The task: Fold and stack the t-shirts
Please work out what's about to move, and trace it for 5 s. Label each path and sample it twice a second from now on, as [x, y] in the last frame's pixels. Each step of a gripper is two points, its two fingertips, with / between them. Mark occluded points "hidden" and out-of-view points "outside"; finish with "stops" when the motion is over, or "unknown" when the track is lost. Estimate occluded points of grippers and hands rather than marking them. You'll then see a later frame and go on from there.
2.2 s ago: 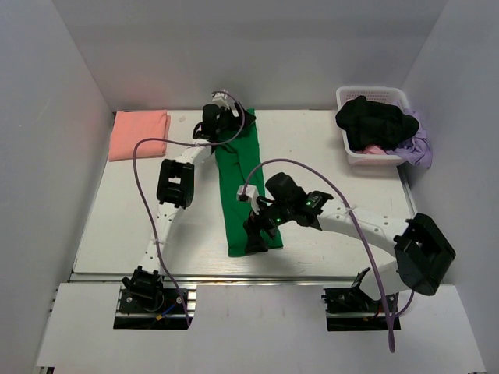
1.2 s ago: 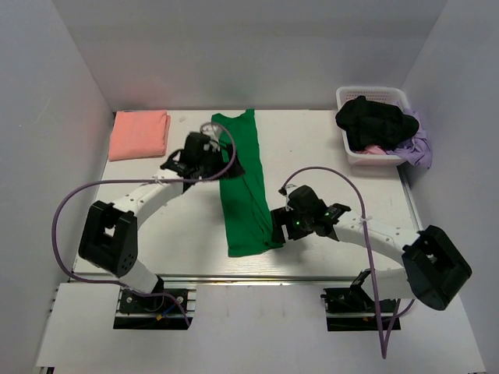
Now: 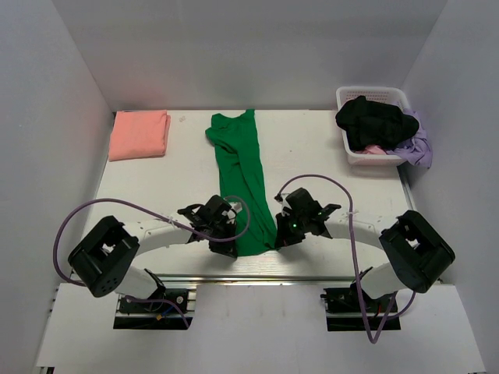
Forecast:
green t-shirt: [243, 185] [243, 181] [242, 168] [241, 161] [238, 158] [238, 158] [238, 158] [238, 158] [238, 158] [239, 160] [244, 167]
robot's left gripper: [236, 256]/[236, 256] [239, 250]/[239, 250] [231, 210]/[231, 210] [226, 169]/[226, 169] [220, 163]/[220, 163] [215, 156]/[222, 154] [201, 164]/[222, 159] [212, 198]/[230, 195] [215, 200]/[229, 198] [225, 202]/[226, 202] [228, 214]/[228, 214]
robot's right gripper: [275, 246]/[275, 246] [277, 246]/[277, 246] [264, 199]/[264, 199] [262, 169]/[262, 169] [258, 163]/[258, 163] [250, 155]/[255, 154] [249, 151]/[266, 147] [259, 191]/[275, 189] [255, 193]/[267, 192] [260, 197]/[260, 197] [265, 207]/[265, 207]

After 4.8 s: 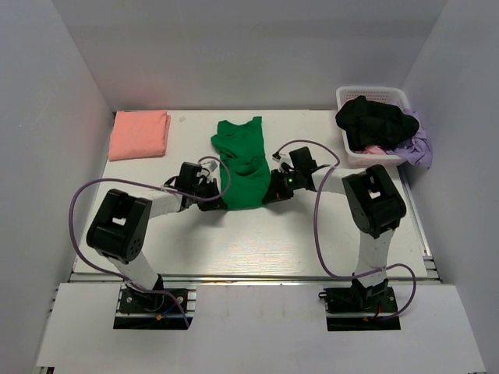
green t-shirt: [242, 164] [246, 174] [250, 185] [254, 193] [254, 191] [254, 186] [253, 184] stops
robot's left gripper: [227, 208]/[227, 208] [230, 218]/[230, 218] [234, 210]/[234, 210] [234, 183]/[234, 183] [229, 168]/[229, 168] [219, 160]/[237, 154] [226, 157]/[244, 153] [232, 166]/[247, 161] [229, 160]/[245, 156] [215, 162]/[236, 158] [225, 194]/[245, 188]
robot's right gripper: [263, 201]/[263, 201] [271, 217]/[271, 217] [274, 219]/[274, 219] [271, 191]/[271, 191] [268, 172]/[268, 172] [259, 152]/[269, 158] [261, 152]/[274, 153] [251, 161]/[261, 167] [253, 155]/[263, 163] [267, 138]/[283, 141] [283, 163]/[302, 166]

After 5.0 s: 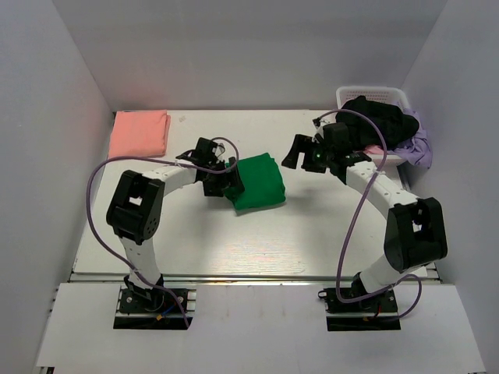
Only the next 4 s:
green t-shirt: [255, 182] [256, 182] [250, 170] [198, 144] [162, 130] [148, 129] [143, 132] stops
robot's left gripper: [224, 195]/[244, 189] [238, 189]/[242, 188] [235, 167]/[235, 167] [196, 134]/[197, 135] [149, 115]/[150, 115] [133, 119]/[134, 120] [115, 124]/[135, 132] [108, 119]/[130, 121] [159, 127]/[180, 128]
robot's right gripper: [283, 163]/[302, 166] [286, 166]/[306, 168] [295, 171]/[316, 173] [300, 172]/[321, 173] [296, 171]/[317, 173] [290, 168]/[311, 170] [286, 166]/[305, 169] [286, 164]/[305, 167] [291, 175]/[311, 177]

